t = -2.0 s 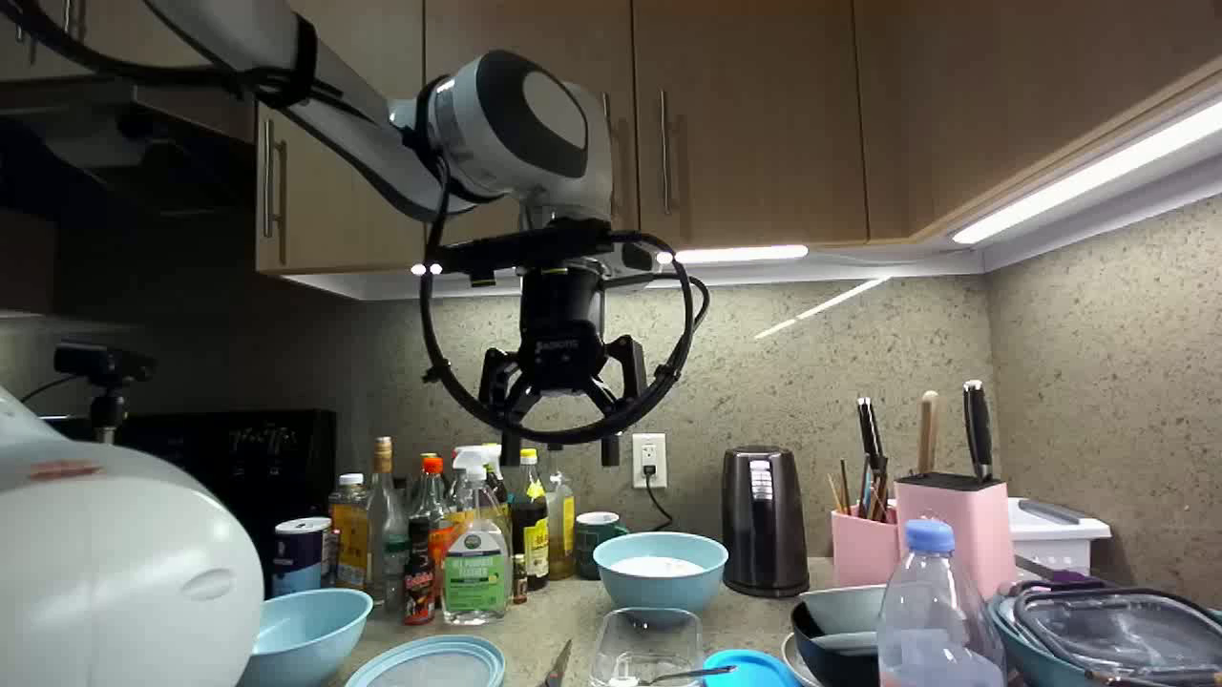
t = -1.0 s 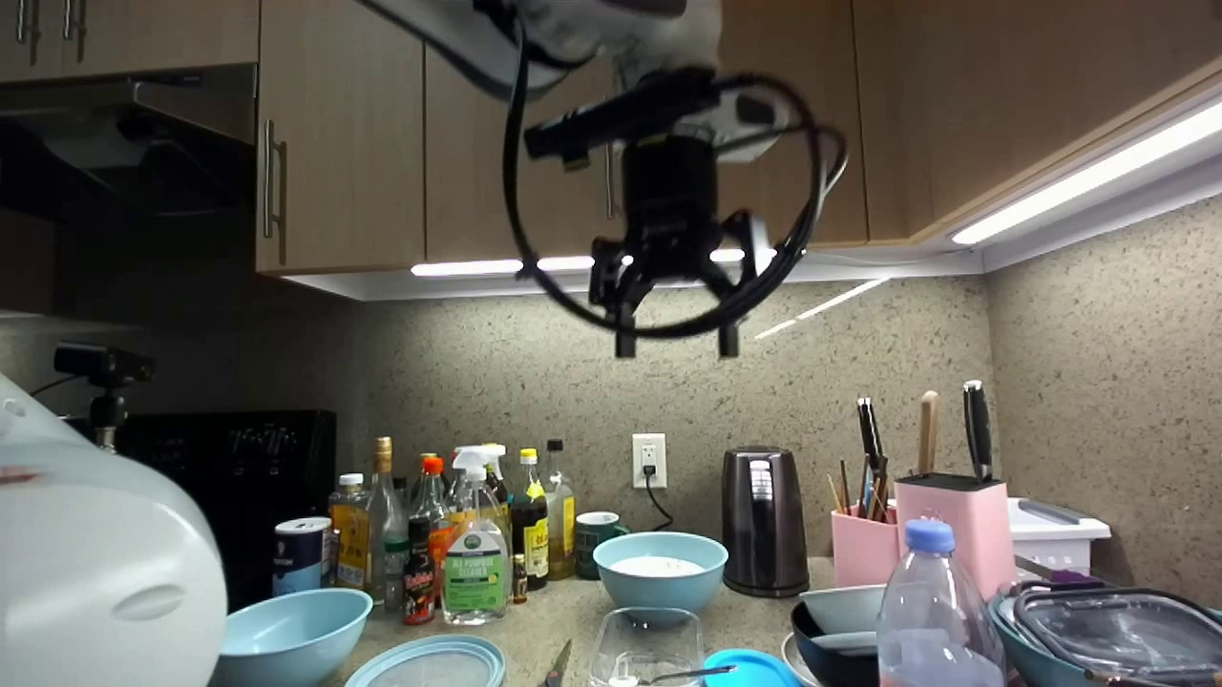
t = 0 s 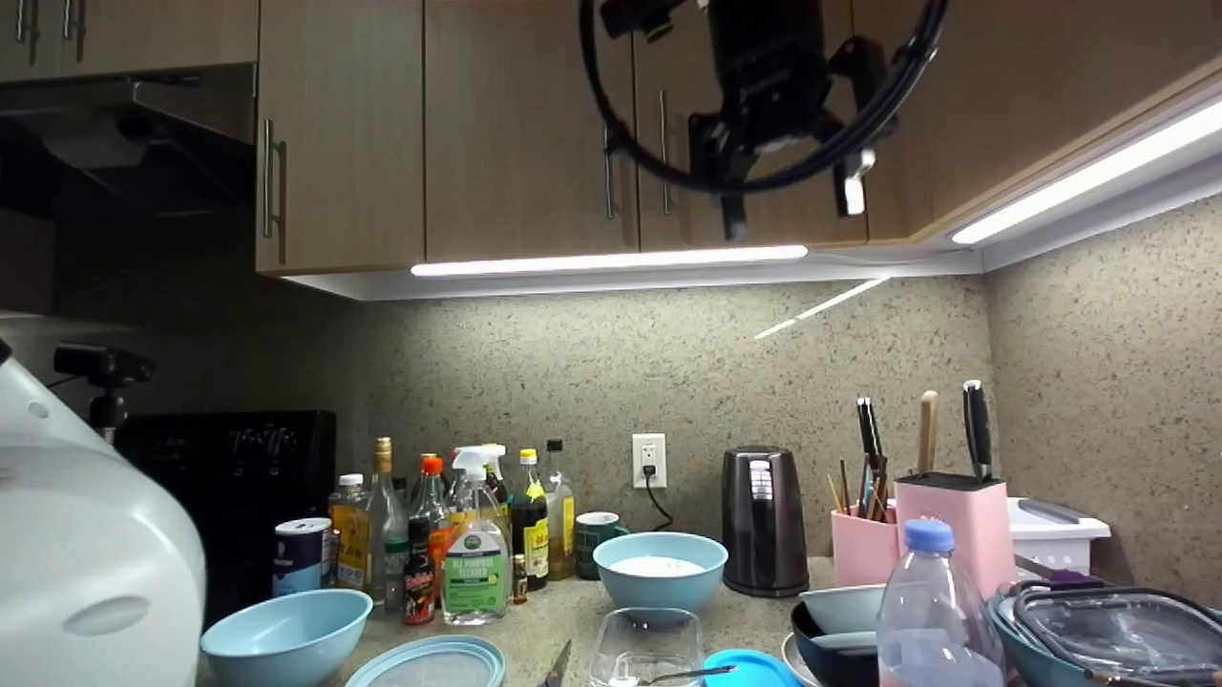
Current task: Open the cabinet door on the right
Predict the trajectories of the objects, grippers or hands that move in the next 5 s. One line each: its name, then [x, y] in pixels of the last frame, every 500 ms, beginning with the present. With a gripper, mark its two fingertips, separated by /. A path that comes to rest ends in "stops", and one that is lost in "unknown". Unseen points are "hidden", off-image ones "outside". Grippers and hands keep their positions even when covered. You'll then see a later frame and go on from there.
gripper: [848, 215]/[745, 238] [947, 108]/[832, 153] [977, 78]/[862, 130] outside/[931, 16] outside/[953, 0] outside outside outside outside outside outside

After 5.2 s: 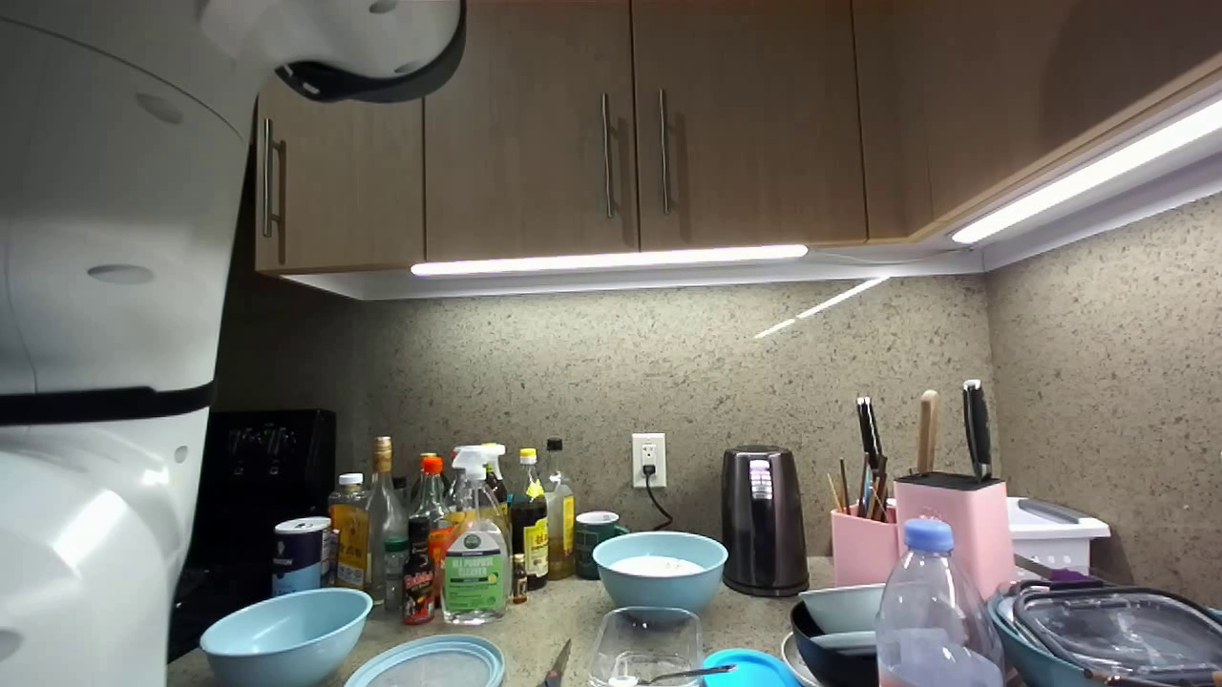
wooden cabinet door with metal handle: [1021, 80] [1017, 80] [1000, 81] [986, 84] [985, 85] [967, 90] [941, 95] [936, 95] [909, 92] [893, 90] [885, 90]
gripper: outside outside outside outside outside outside outside outside outside outside outside/[808, 10]

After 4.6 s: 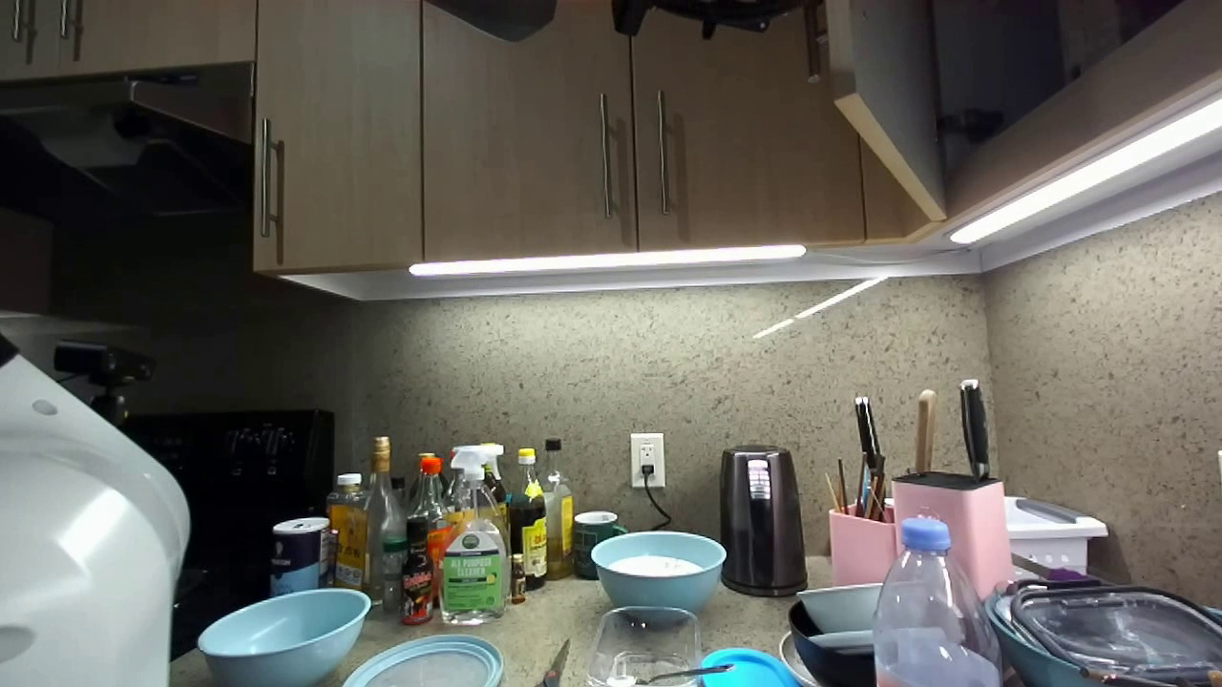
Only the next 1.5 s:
gripper: outside/[826, 1] outside/[807, 11] outside/[806, 12] [797, 7]/[789, 20]

